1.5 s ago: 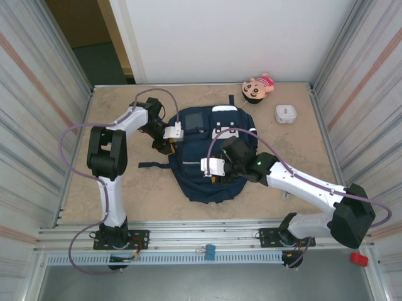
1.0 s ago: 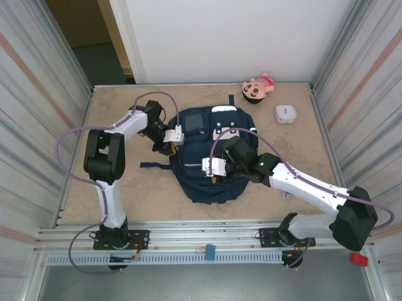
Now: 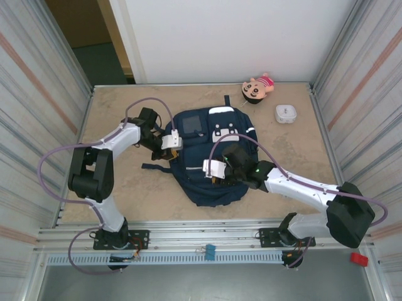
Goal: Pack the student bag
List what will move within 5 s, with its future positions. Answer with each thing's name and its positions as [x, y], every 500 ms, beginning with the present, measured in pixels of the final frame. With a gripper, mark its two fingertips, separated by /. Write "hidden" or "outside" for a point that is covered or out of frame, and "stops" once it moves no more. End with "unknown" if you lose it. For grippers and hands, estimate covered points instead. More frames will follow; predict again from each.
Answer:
robot's left gripper: [176, 155]/[176, 156] [176, 159]/[176, 159] [182, 168]/[182, 169] [188, 164]/[190, 179] [184, 153]/[182, 172] [189, 157]/[189, 158] [191, 168]/[191, 169] [200, 168]/[200, 169] [203, 170]/[204, 171] stops
robot's right gripper: [213, 176]/[214, 164] [209, 167]/[209, 167] [210, 160]/[210, 160] [217, 154]/[217, 153] [222, 158]/[222, 158] [225, 155]/[225, 155] [229, 141]/[231, 137] [246, 137]/[256, 135] [213, 172]/[225, 172] [208, 162]/[217, 163] [212, 163]/[219, 164]

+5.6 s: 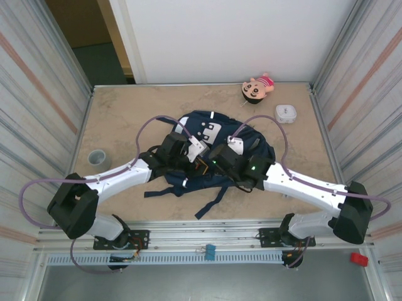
navy blue backpack: [215, 151] [214, 151] [213, 151] [211, 151] [210, 153] [212, 155] [212, 157] [210, 157] [208, 157] [205, 157] [205, 155]
robot's left gripper: [207, 166]/[207, 167] [206, 166]/[207, 167] [204, 167]/[205, 168] [204, 166]/[204, 167] [202, 168]/[202, 169] [202, 168]/[202, 168] [194, 164]/[203, 174] [168, 171]/[187, 172] [164, 153]/[181, 148] [160, 142]/[179, 145] [203, 166]/[209, 188]
robot's right gripper: [222, 161]/[222, 161] [231, 160]/[235, 161] [228, 162]/[231, 162] [246, 156]/[246, 156] [244, 159]/[247, 159] [257, 154]/[257, 154] [253, 149]/[262, 154] [247, 159]/[255, 164] [224, 181]/[232, 184] [218, 178]/[228, 180] [234, 165]/[243, 169]

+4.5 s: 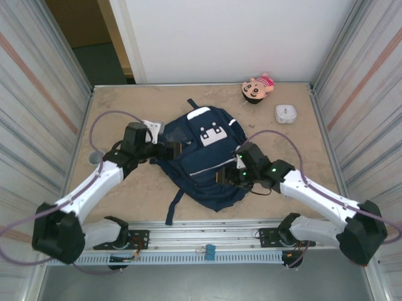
navy blue backpack: [205, 157] [205, 155] [204, 154] [204, 153] [204, 153] [203, 154] [201, 157] [199, 160] [197, 162] stops
robot's left gripper: [161, 142]/[179, 146] [203, 166]/[209, 188] [210, 172]/[210, 172] [207, 161]/[207, 162] [206, 160]/[207, 160] [203, 160]/[204, 160] [207, 158]/[214, 174] [220, 169]/[220, 170] [197, 172]/[198, 177] [210, 163]/[214, 182] [213, 175]/[213, 176]
robot's right gripper: [218, 178]/[228, 180] [234, 165]/[243, 169] [235, 169]/[244, 172] [224, 175]/[234, 175] [222, 171]/[225, 170] [241, 163]/[242, 163] [227, 170]/[228, 170] [230, 169]/[230, 169] [234, 163]/[234, 163] [227, 165]/[228, 165] [235, 159]/[235, 159]

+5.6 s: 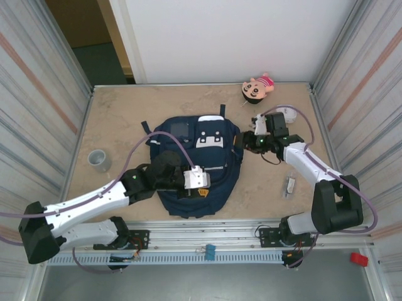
robot's left gripper: [206, 175]/[207, 189] [184, 152]/[196, 167] [180, 155]/[194, 166] [183, 154]/[195, 167] [197, 172]/[198, 191] [198, 181]/[198, 182] [187, 176]/[187, 177] stops
robot's right gripper: [234, 140]/[241, 143] [225, 148]/[236, 149] [223, 168]/[234, 171] [228, 162]/[240, 165] [238, 155]/[250, 158] [236, 157]/[249, 158] [229, 154]/[243, 152] [210, 162]/[217, 159] [215, 167]/[218, 165] stops

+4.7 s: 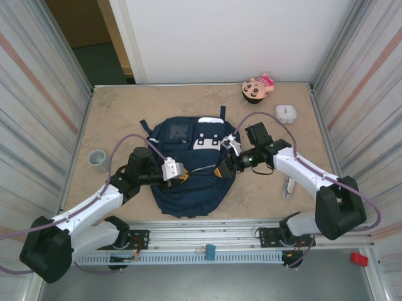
navy blue backpack: [193, 164] [193, 164] [193, 163] [197, 161] [201, 159] [203, 158] [204, 157] [207, 156] [206, 158] stops
robot's left gripper: [188, 174]/[188, 174] [188, 173]/[188, 173] [188, 171]/[188, 171] [203, 165]/[203, 166] [196, 152]/[202, 169] [188, 163]/[190, 179] [189, 170]/[189, 171] [197, 169]/[198, 169] [190, 166]/[190, 167] [189, 167]/[189, 168] [176, 153]/[183, 160]
robot's right gripper: [215, 171]/[219, 167] [218, 168]/[219, 168] [219, 168]/[219, 168] [216, 168]/[216, 168] [222, 166]/[222, 166] [222, 164]/[222, 164] [222, 162]/[222, 162] [201, 170]/[204, 169] [210, 165]/[222, 146] [207, 159]/[209, 152] [207, 155]/[208, 154]

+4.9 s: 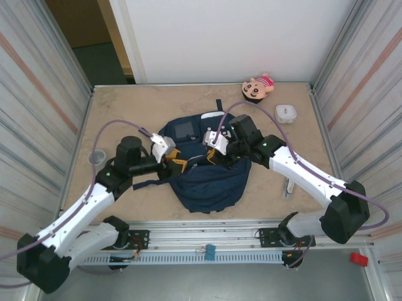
navy blue backpack: [206, 160] [205, 160] [205, 160] [205, 160] [205, 159] [205, 160] [207, 161] [209, 163] [210, 164] [210, 164] [199, 166]
robot's left gripper: [181, 153]/[186, 162] [182, 173]/[189, 175] [186, 174]/[192, 175] [192, 173]/[192, 173] [181, 171]/[181, 171] [179, 175]/[179, 175] [176, 173]/[176, 173] [169, 162]/[170, 162] [171, 147]/[180, 157] [192, 152]/[196, 164] [179, 151]/[180, 153]
robot's right gripper: [208, 155]/[208, 154] [206, 155]/[206, 154] [204, 156]/[204, 156] [204, 156]/[204, 155] [208, 152]/[208, 151] [200, 163]/[203, 150] [198, 158]/[198, 158] [203, 159]/[203, 158] [202, 159]/[202, 158] [200, 157]/[200, 156] [214, 158]/[217, 146]

